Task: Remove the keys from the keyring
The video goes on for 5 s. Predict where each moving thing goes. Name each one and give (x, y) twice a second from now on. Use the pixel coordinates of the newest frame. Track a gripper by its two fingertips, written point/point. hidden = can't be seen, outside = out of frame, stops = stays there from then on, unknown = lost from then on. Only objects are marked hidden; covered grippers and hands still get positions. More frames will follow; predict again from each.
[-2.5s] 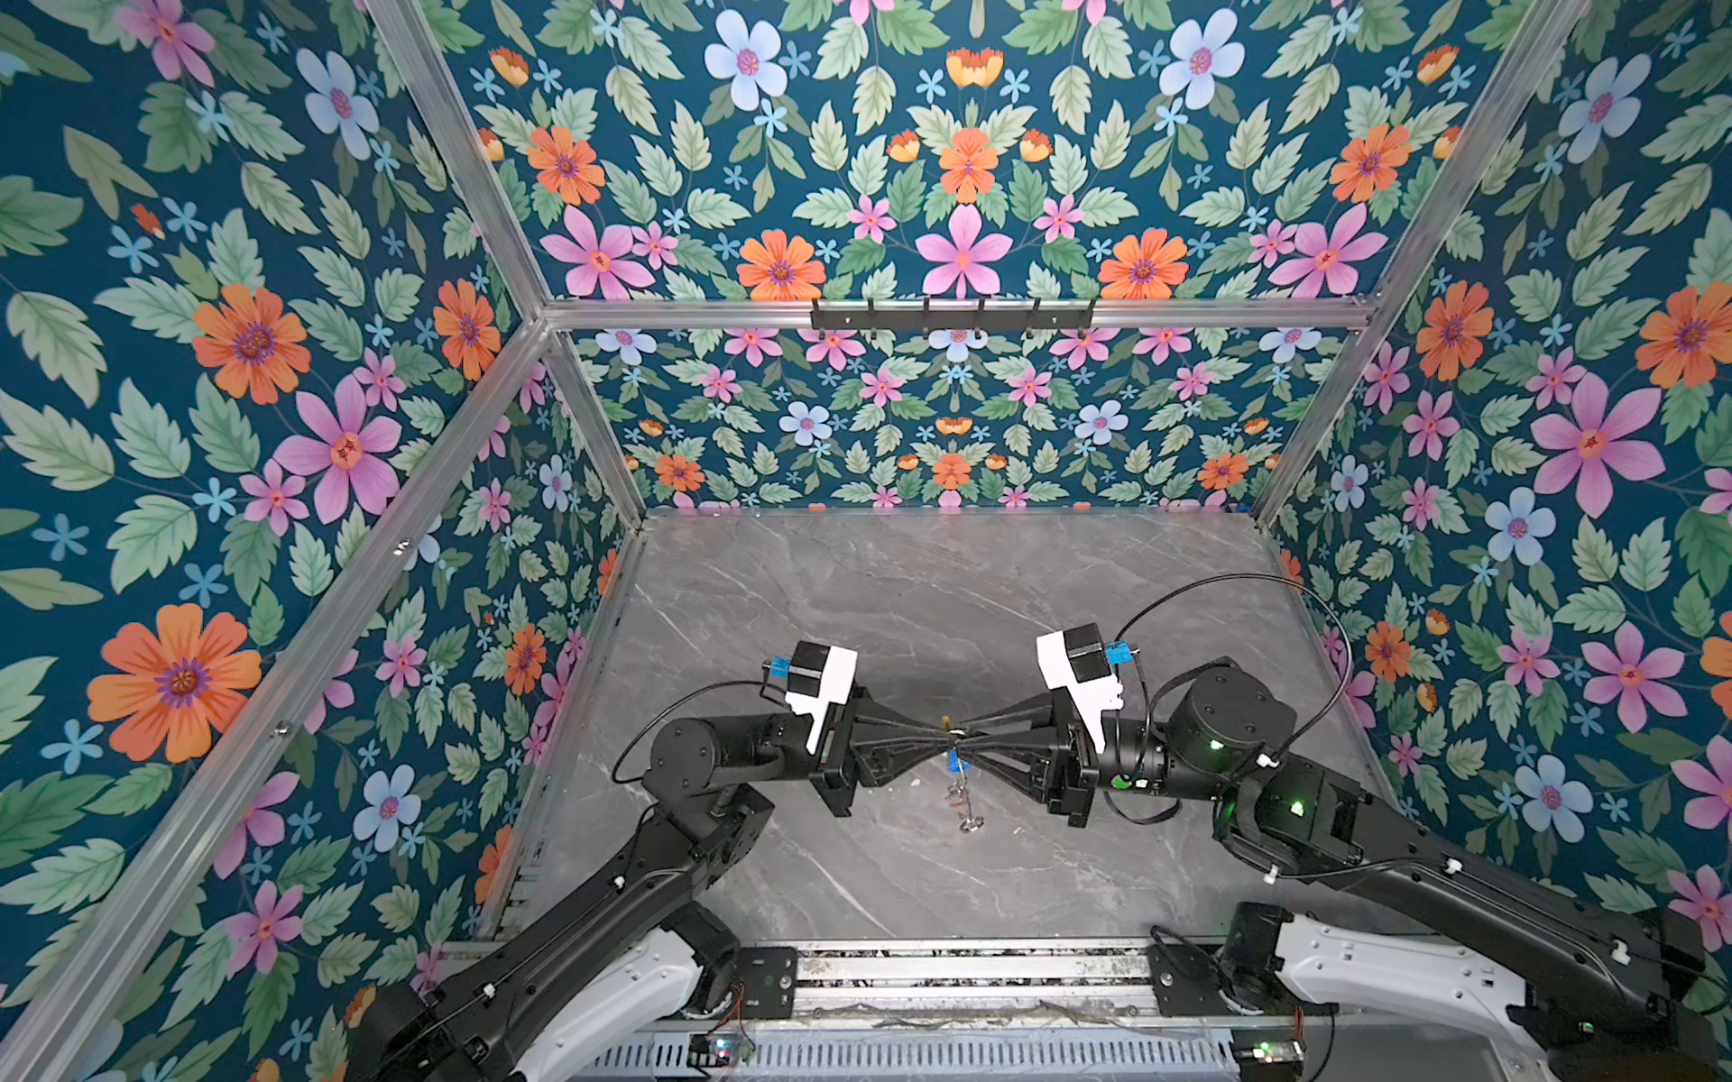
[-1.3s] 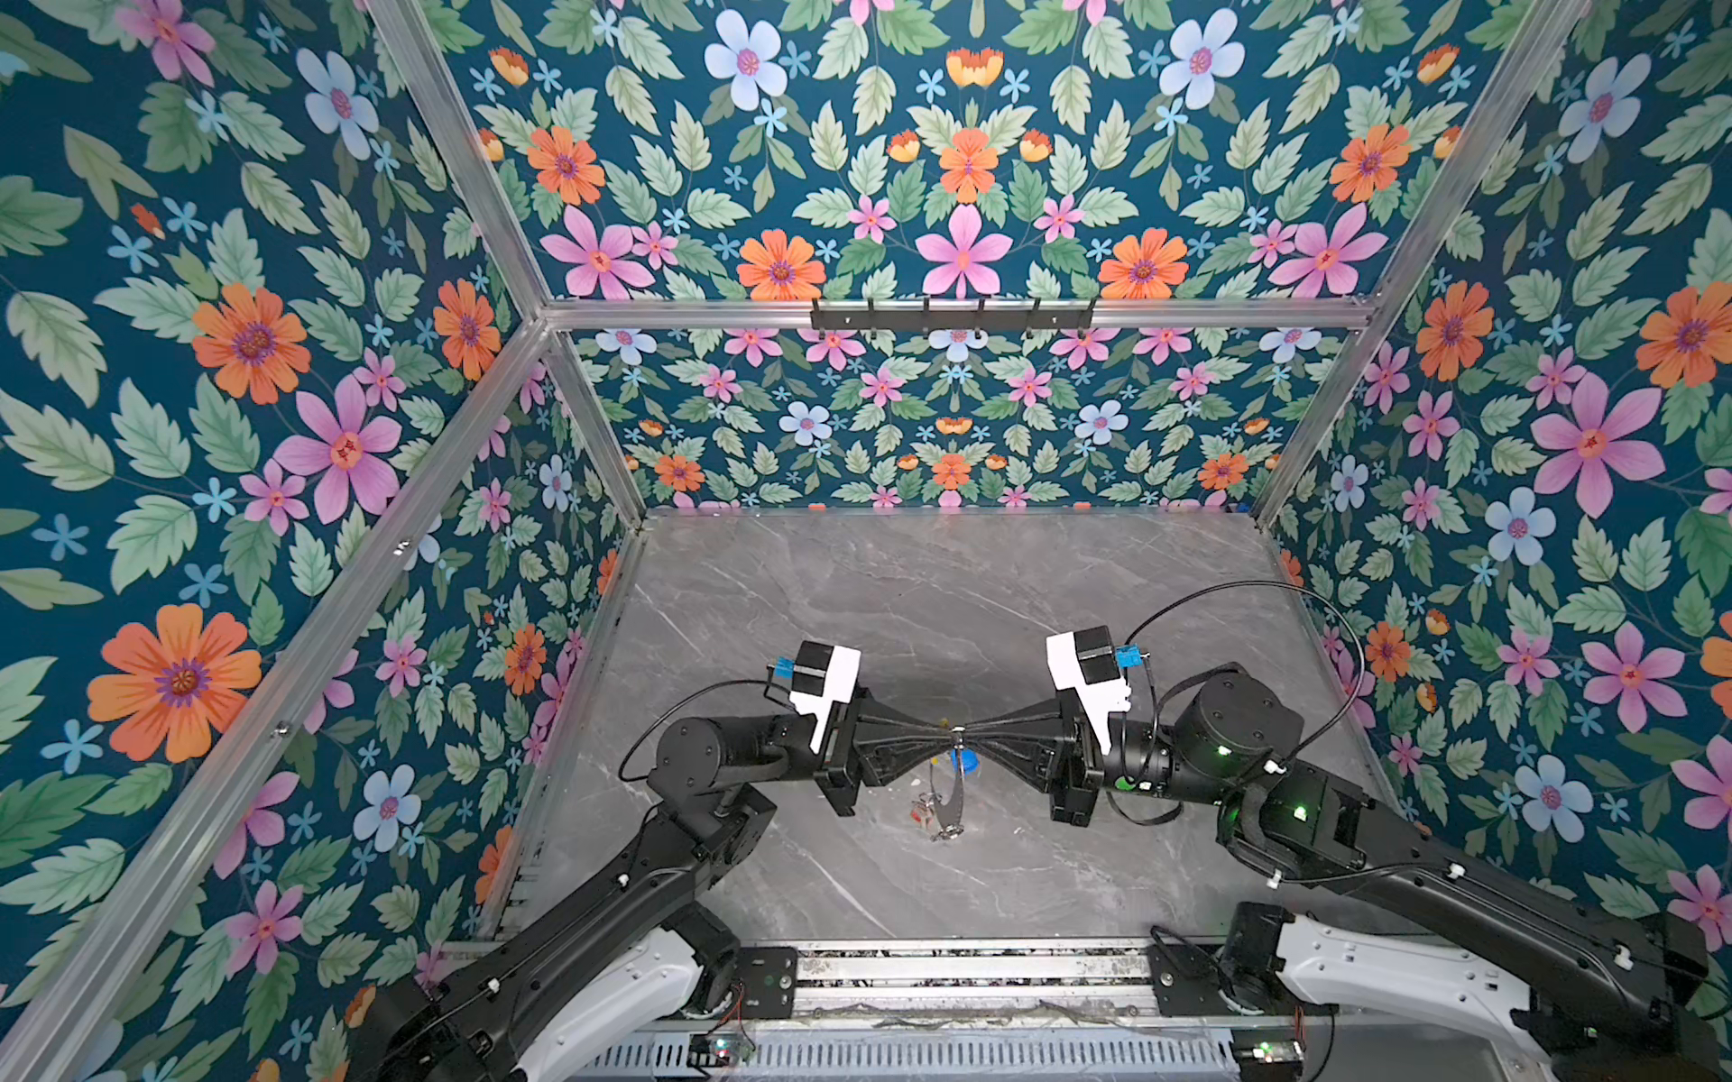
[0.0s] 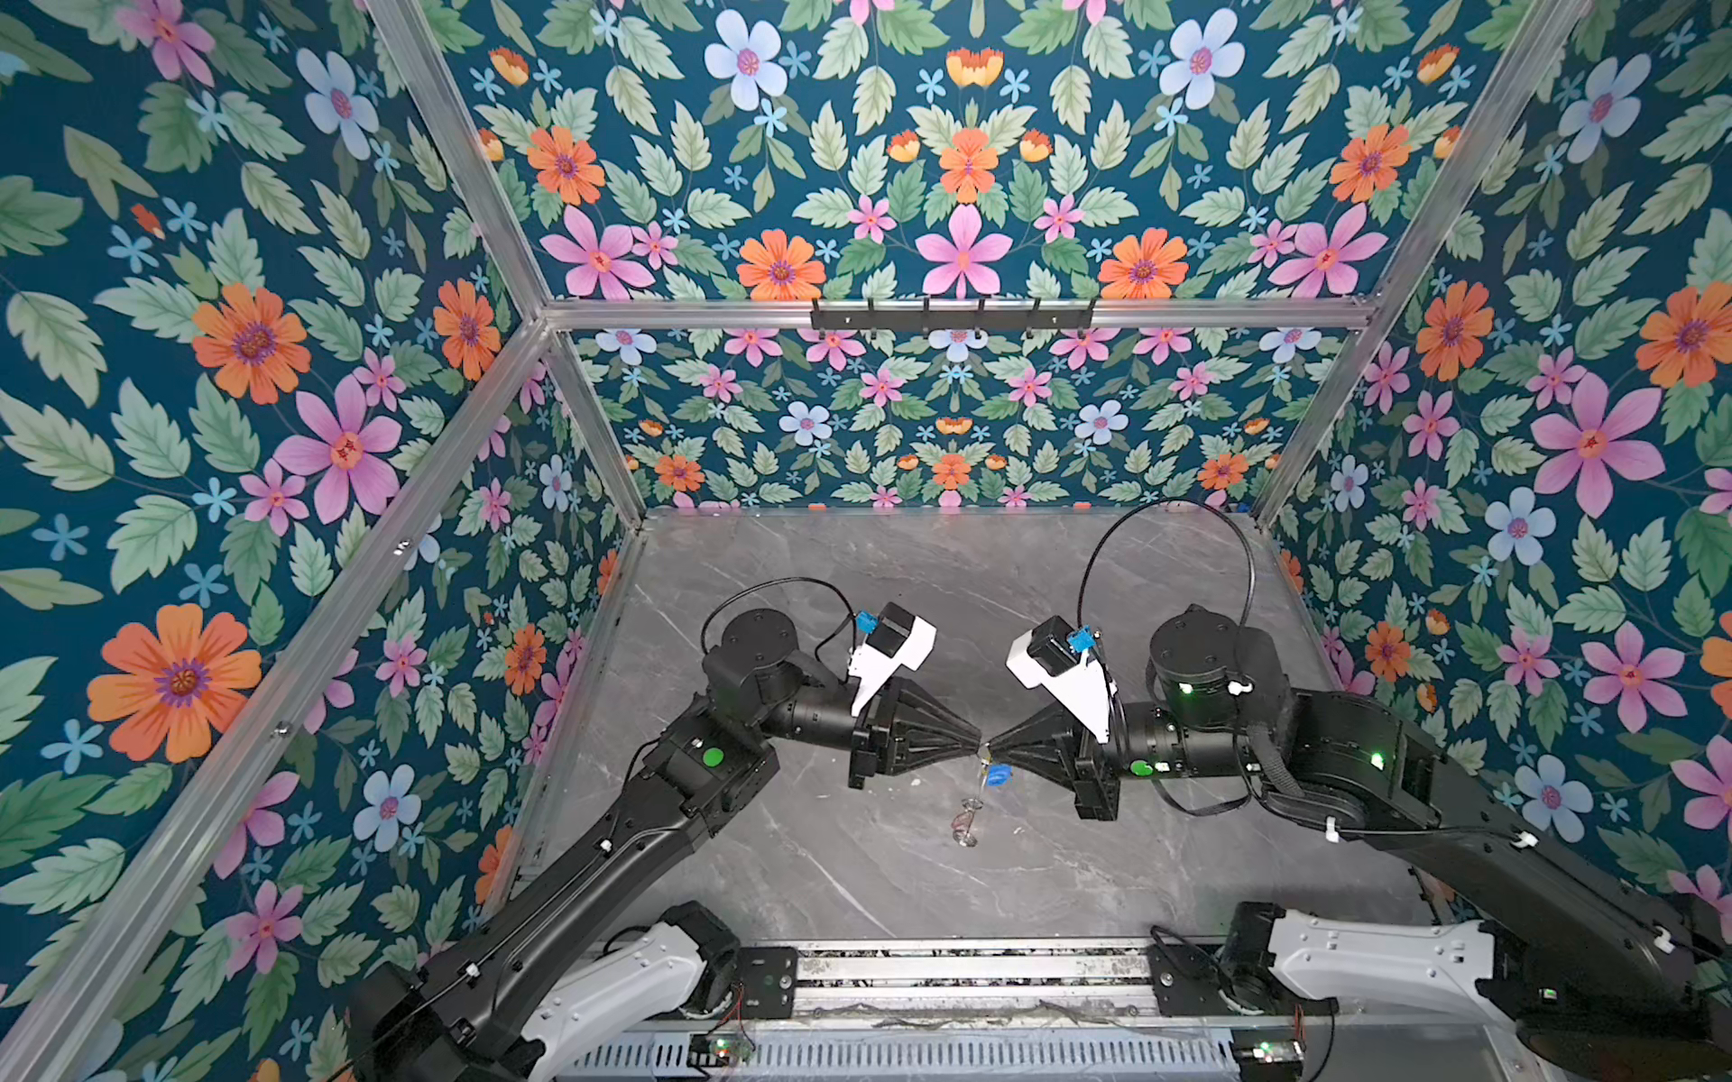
large metal keyring with yellow grip: (977, 787) (980, 787) (984, 787) (977, 787) (969, 791) (968, 789) (970, 781) (961, 771) (952, 775) (938, 778) (934, 762)
blue-headed key: (993, 771) (994, 769) (995, 766) (993, 766) (985, 771) (982, 774) (984, 778) (977, 776) (965, 776) (957, 775) (945, 766)
red-headed key: (966, 817) (977, 811) (989, 806) (974, 803) (949, 828) (959, 821) (975, 810) (955, 795) (941, 802) (919, 803) (923, 790)
robot's left gripper: (980, 739)/(979, 747) (983, 744)/(982, 753) (986, 746)/(986, 750) (986, 749)/(986, 750) (971, 756)/(971, 756) (968, 753)/(968, 753) (967, 747)/(967, 747) (964, 732)/(964, 732) (961, 732)/(961, 732) (955, 730)/(955, 730) (945, 728)/(945, 728)
robot's right gripper: (992, 751)/(993, 750) (993, 741)/(994, 740) (993, 740)/(993, 739) (990, 742)/(990, 741) (997, 753)/(1007, 721) (987, 788)/(992, 751) (978, 779)/(979, 764) (971, 766)/(971, 765) (952, 767)/(952, 766) stops

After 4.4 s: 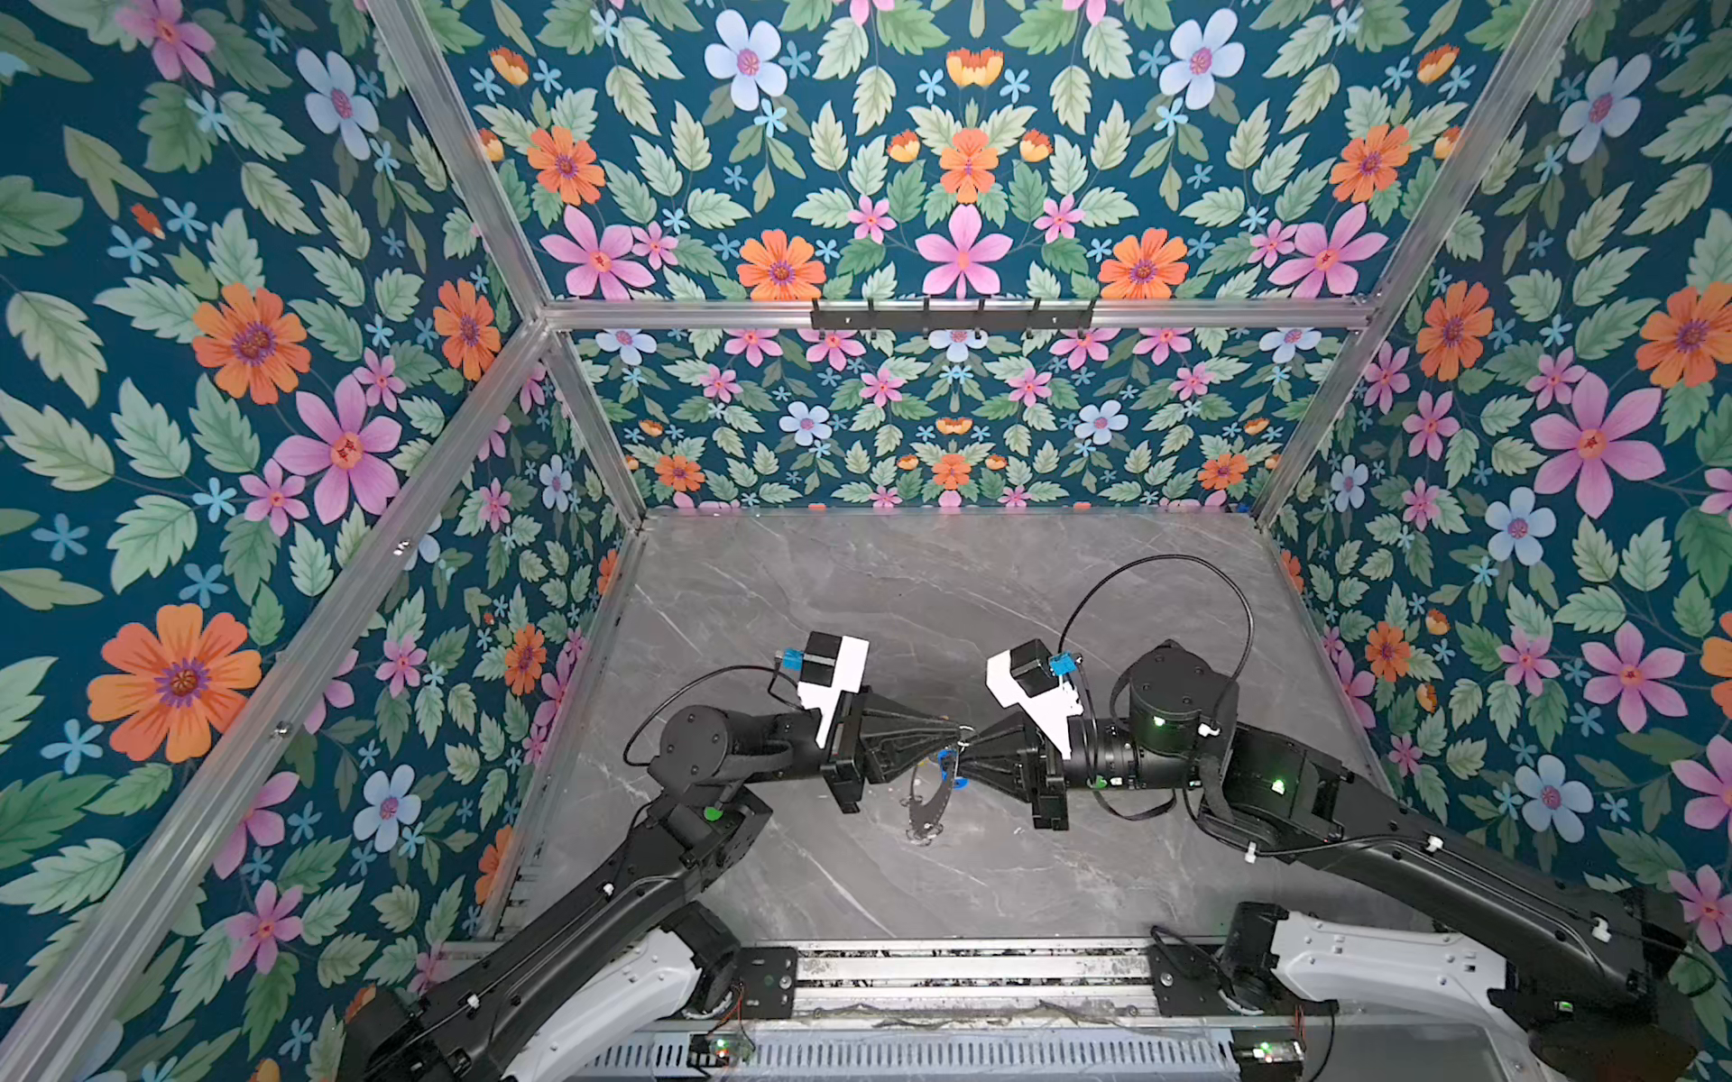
large metal keyring with yellow grip: (939, 782) (934, 763) (937, 761) (940, 759) (944, 755) (944, 757) (985, 755) (985, 772) stops
blue-headed key: (961, 776) (944, 768) (946, 758) (947, 747) (947, 738) (955, 747) (988, 738) (990, 758) stops
red-headed key: (917, 806) (923, 790) (923, 791) (923, 792) (931, 784) (936, 793) (988, 795) (992, 813) (976, 808) (984, 827) (978, 823)
robot's right gripper: (943, 762)/(943, 761) (936, 757)/(936, 756) (967, 780)/(969, 748) (967, 746)/(972, 714) (959, 730)/(960, 719) (956, 724)/(957, 722) (990, 717)/(990, 717) (995, 744)/(995, 743) stops

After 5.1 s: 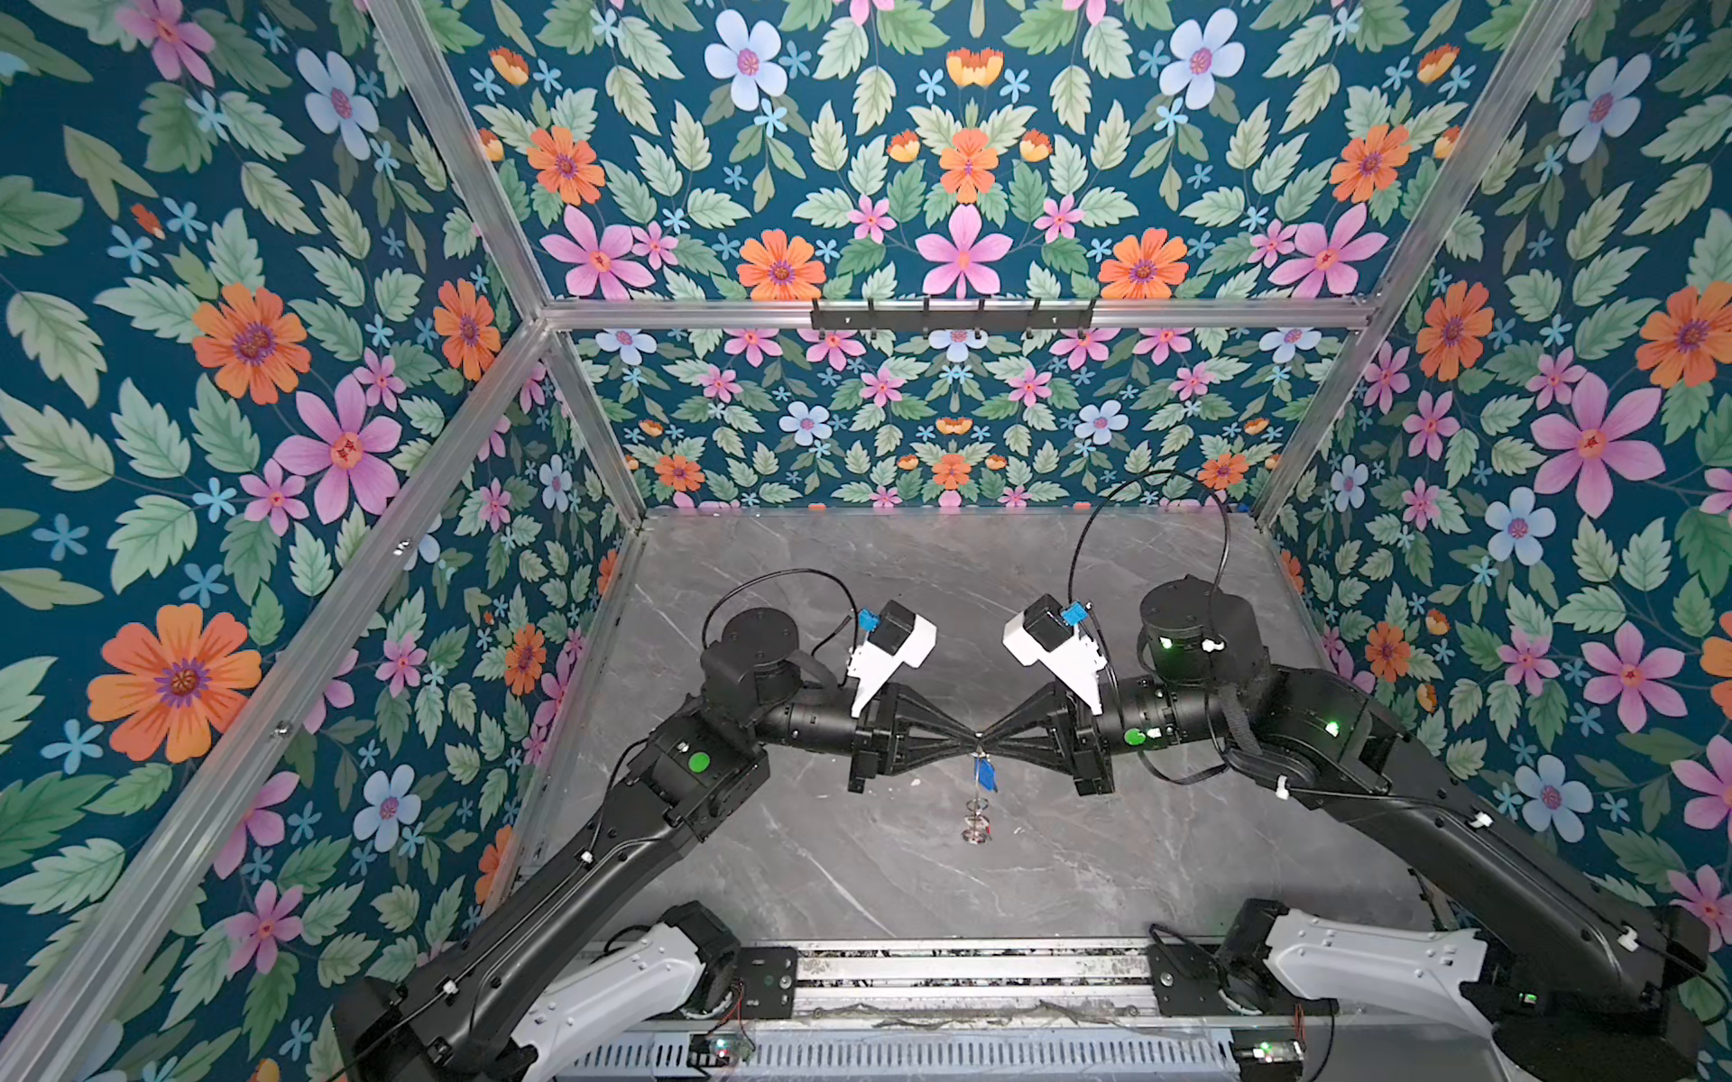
large metal keyring with yellow grip: (977, 782) (969, 766) (966, 752) (965, 748) (964, 745) (961, 742) (961, 739) (933, 745) (926, 756) stops
blue-headed key: (985, 768) (974, 752) (971, 738) (970, 734) (969, 729) (965, 725) (959, 731) (943, 744) (930, 754) stops
red-headed key: (977, 822) (966, 809) (958, 784) (958, 783) (958, 782) (956, 777) (955, 776) (927, 791) stops
robot's left gripper: (979, 746)/(979, 747) (968, 729)/(968, 729) (968, 721)/(968, 721) (967, 714)/(968, 714) (965, 707)/(965, 708) (963, 704)/(963, 704) (961, 701)/(961, 701) (944, 699)/(944, 699) (938, 705)/(938, 705) (927, 717)/(927, 717) (928, 716)/(928, 716)
robot's right gripper: (984, 741)/(984, 740) (1002, 748)/(1009, 715) (982, 751)/(989, 716) (973, 744)/(977, 723) (968, 735)/(971, 718) (968, 730)/(970, 718) (964, 726)/(965, 722) (949, 734)/(949, 733) (929, 745)/(929, 743) (933, 761)/(933, 760) (946, 756)/(946, 755)

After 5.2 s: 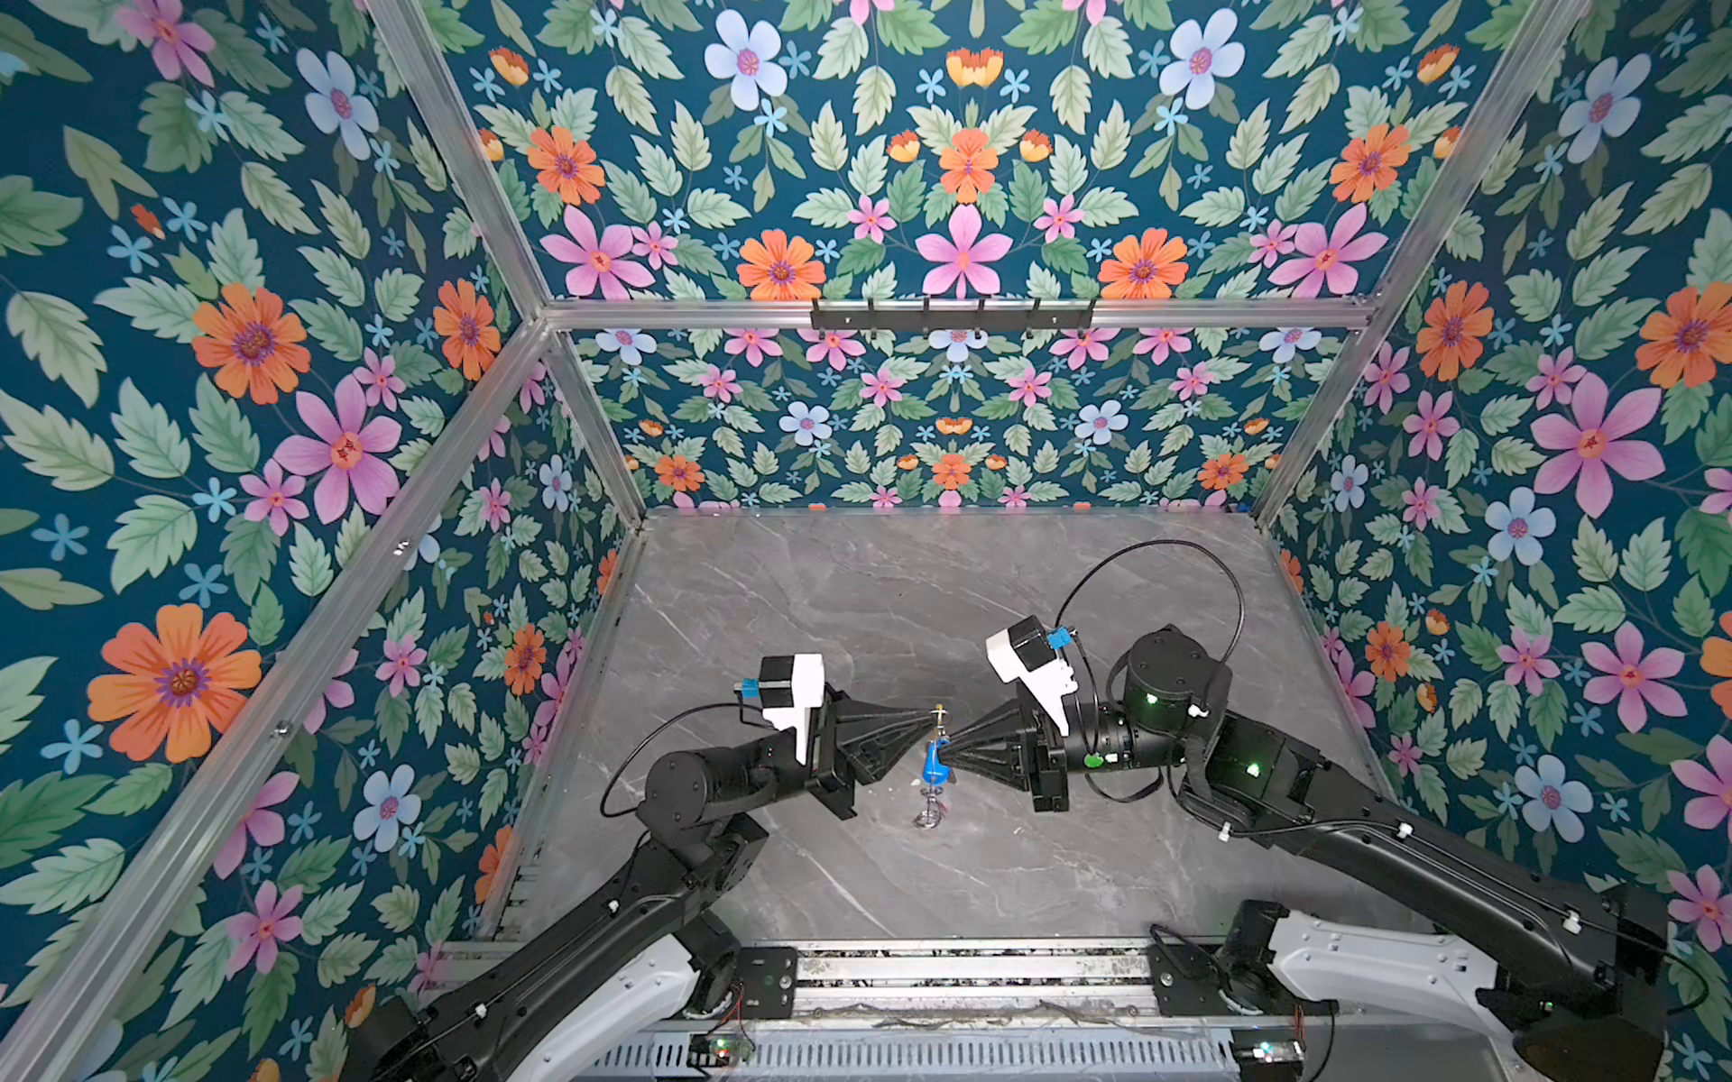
large metal keyring with yellow grip: (934, 766) (942, 766) (950, 752) (947, 752) (952, 752) (953, 752) (942, 755) (971, 765) stops
blue-headed key: (934, 763) (961, 755) (953, 736) (944, 730) (951, 733) (954, 737) (947, 744) (988, 757) stops
red-headed key: (928, 803) (923, 787) (963, 782) (936, 787) (944, 790) (948, 792) (936, 790) (953, 809) stops
robot's left gripper: (931, 715)/(931, 715) (938, 715)/(938, 715) (944, 712)/(944, 712) (944, 711)/(944, 711) (943, 713)/(943, 713) (943, 712)/(943, 712) (942, 713)/(942, 713) (948, 703)/(953, 726) (966, 734)/(968, 753) (973, 745)/(973, 754) (968, 741)/(968, 741)
robot's right gripper: (940, 755)/(940, 754) (960, 748)/(960, 747) (977, 781)/(977, 752) (962, 731)/(966, 701) (953, 717)/(954, 704) (951, 715)/(951, 710) (953, 718)/(953, 717) (981, 729)/(981, 728) stops

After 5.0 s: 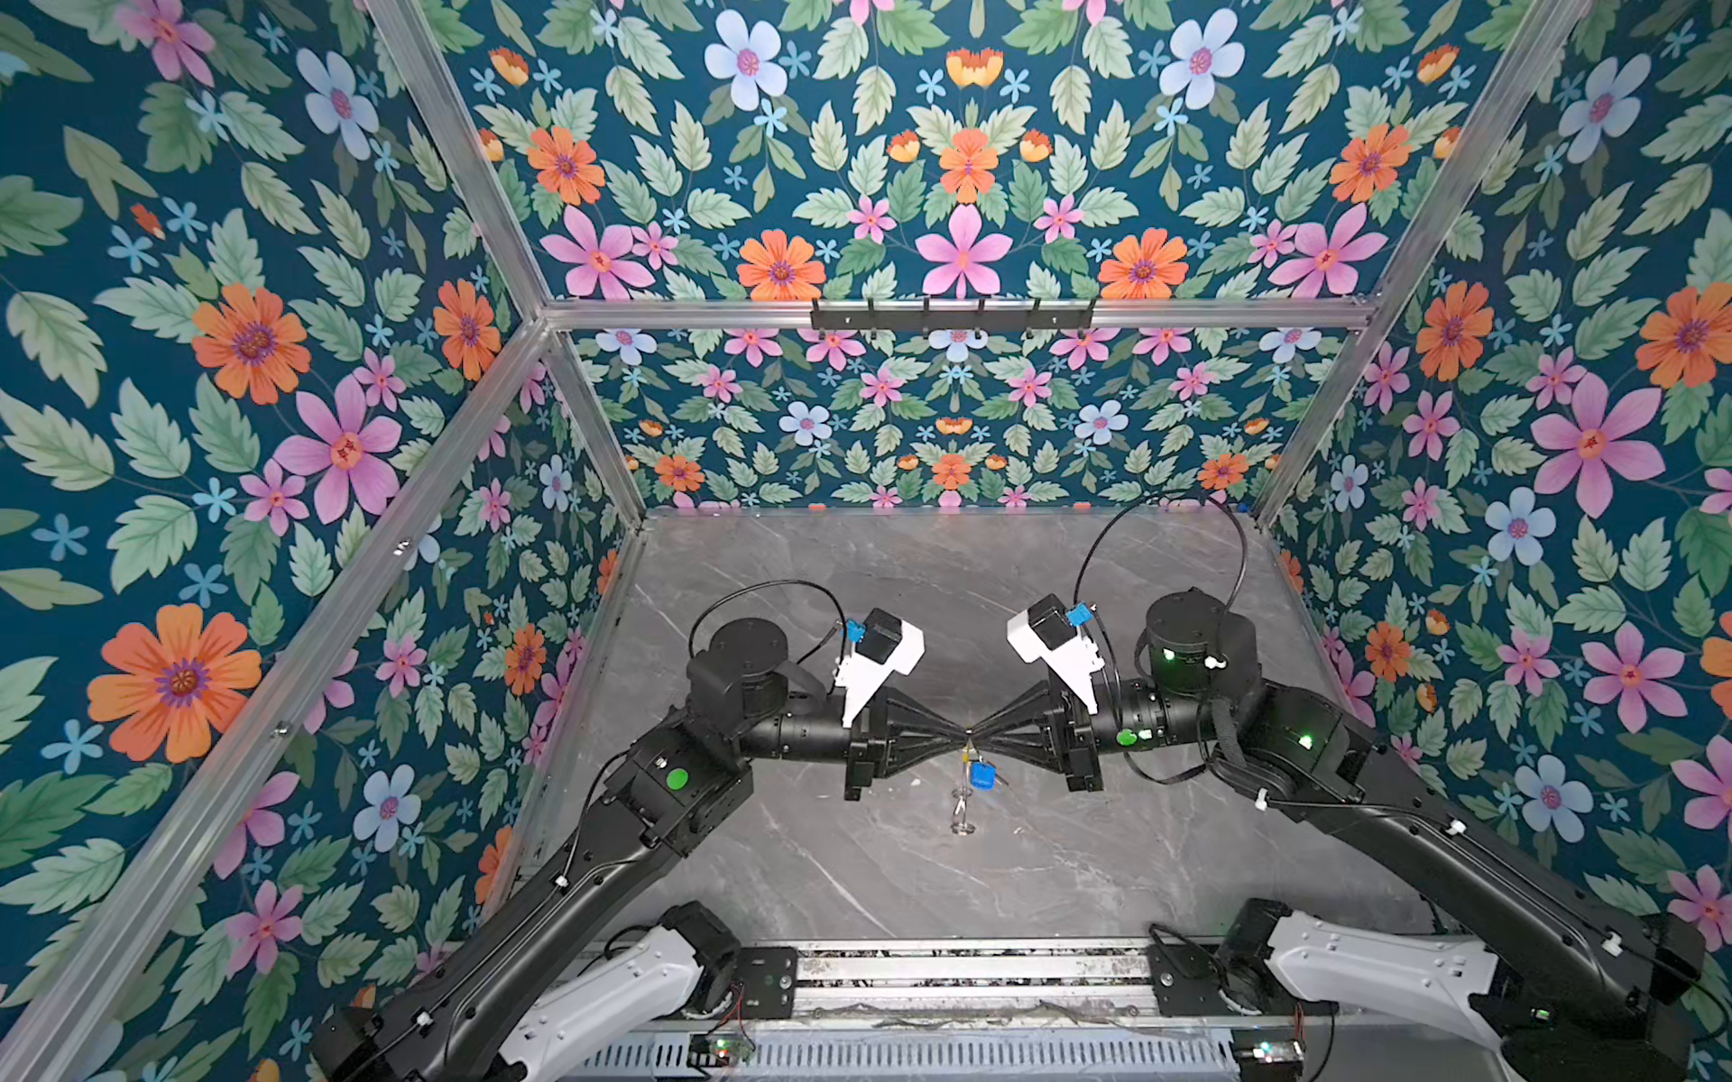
large metal keyring with yellow grip: (964, 776) (962, 767) (960, 757) (955, 749) (943, 746) (938, 733) (934, 725) (915, 706) (916, 683) (905, 718) (901, 723)
blue-headed key: (980, 768) (978, 762) (976, 757) (970, 753) (952, 756) (937, 760) (923, 760) (922, 754) (986, 753) (1017, 778) (1026, 785)
red-headed key: (961, 806) (954, 801) (947, 796) (940, 790) (936, 760) (942, 698) hidden hidden (923, 674) (891, 787) (888, 784)
robot's left gripper: (967, 741)/(967, 741) (961, 722)/(961, 722) (960, 716)/(960, 716) (956, 708)/(956, 708) (947, 706)/(947, 706) (948, 712)/(948, 712) (927, 709)/(927, 709) (904, 694)/(904, 694) (899, 668)/(899, 668) stops
robot's right gripper: (974, 736)/(975, 733) (985, 747)/(989, 711) (969, 753)/(970, 727) (966, 746)/(966, 744) (941, 752)/(941, 751) (931, 762)/(931, 761) (916, 753)/(916, 752) (902, 739)/(902, 738) (982, 750)/(982, 749) (1013, 770)/(1013, 770) (1011, 776)/(1037, 777)

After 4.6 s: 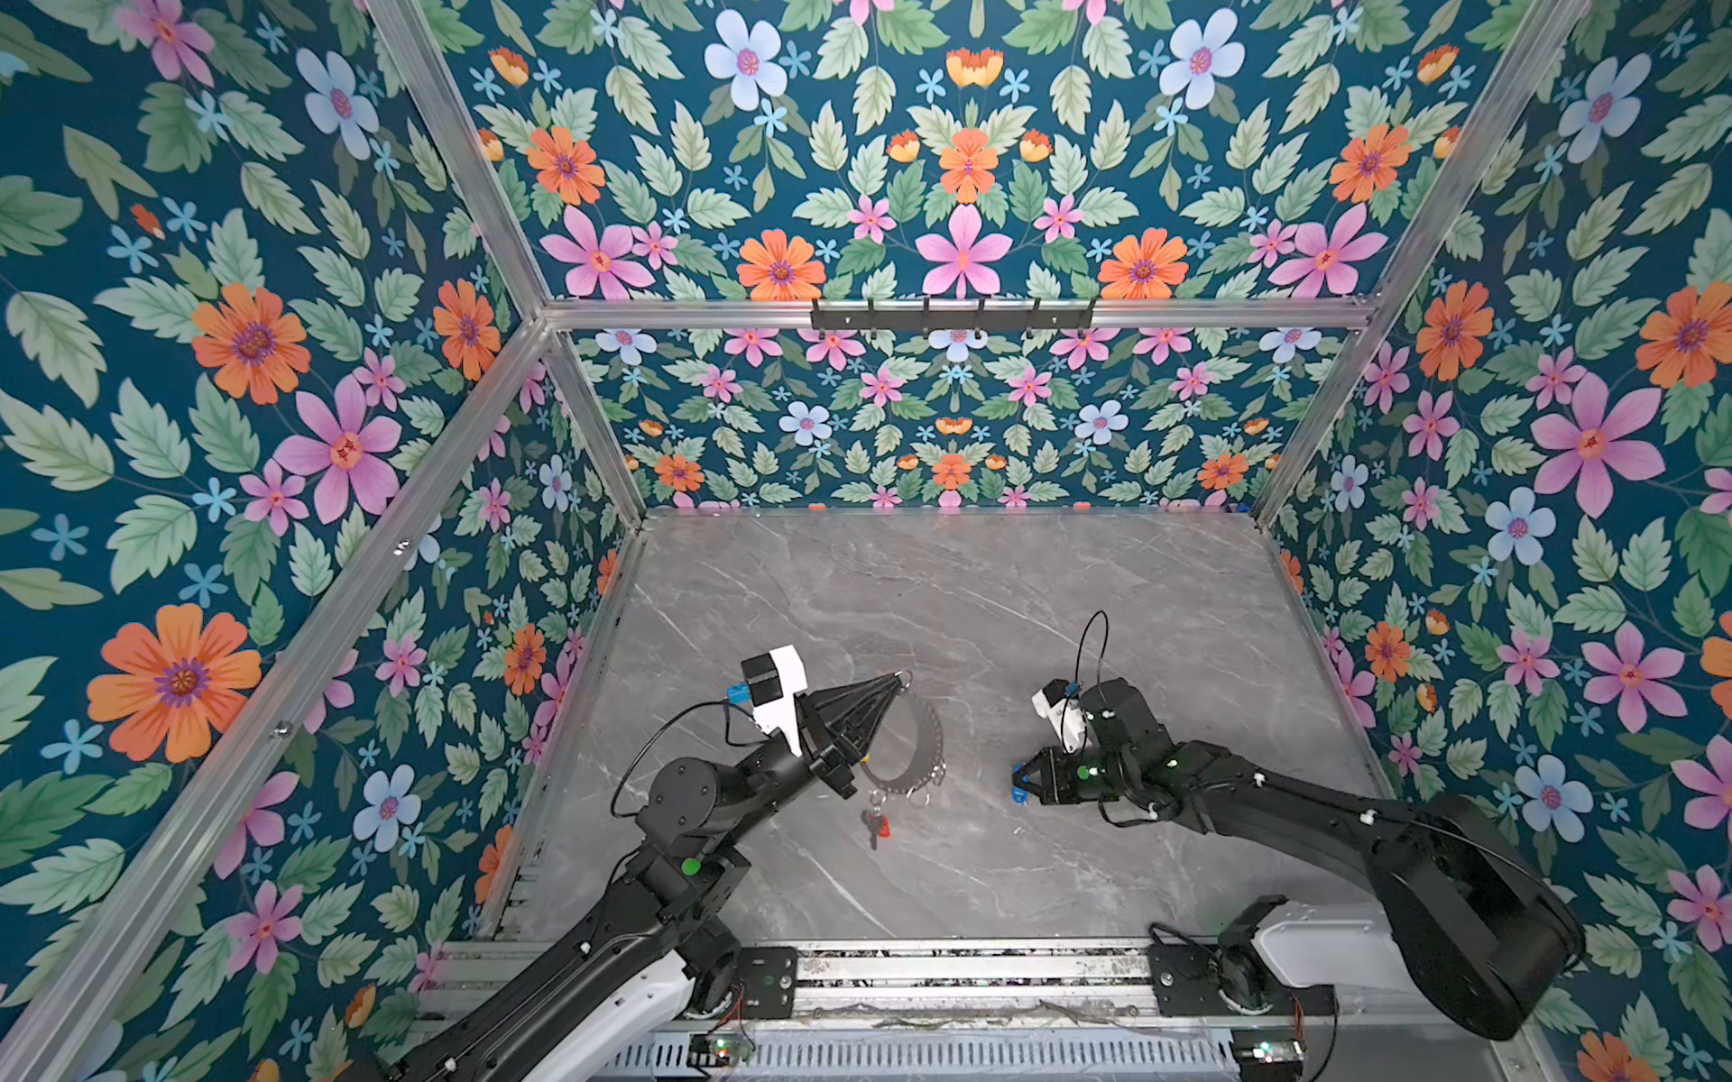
large metal keyring with yellow grip: (901, 733) (901, 720) (911, 713) (906, 708) (902, 706) (910, 713) (940, 724) (975, 727) (960, 694) (944, 660) (930, 637)
red-headed key: (880, 828) (890, 768) (909, 752) (899, 743) (894, 747) (902, 752) (919, 775) (939, 795) (936, 755) (934, 714) (930, 701)
robot's left gripper: (898, 679)/(898, 679) (902, 679)/(902, 679) (903, 677)/(903, 677) (909, 668)/(909, 668) (911, 664)/(911, 664) (911, 664)/(911, 664) (896, 661)/(917, 690) (927, 696)/(944, 731) (958, 725)/(958, 727) (936, 654)/(937, 655) (910, 619)/(911, 620)
robot's right gripper: (1015, 780)/(1015, 780) (1012, 762)/(1043, 762) (1020, 705)/(1046, 696) (939, 715)/(962, 678) (907, 706)/(930, 675) (919, 697)/(920, 696) (961, 697)/(961, 696) (995, 715)/(995, 715) (981, 707)/(981, 706) (1001, 713)/(1020, 672) (947, 748)/(969, 715)

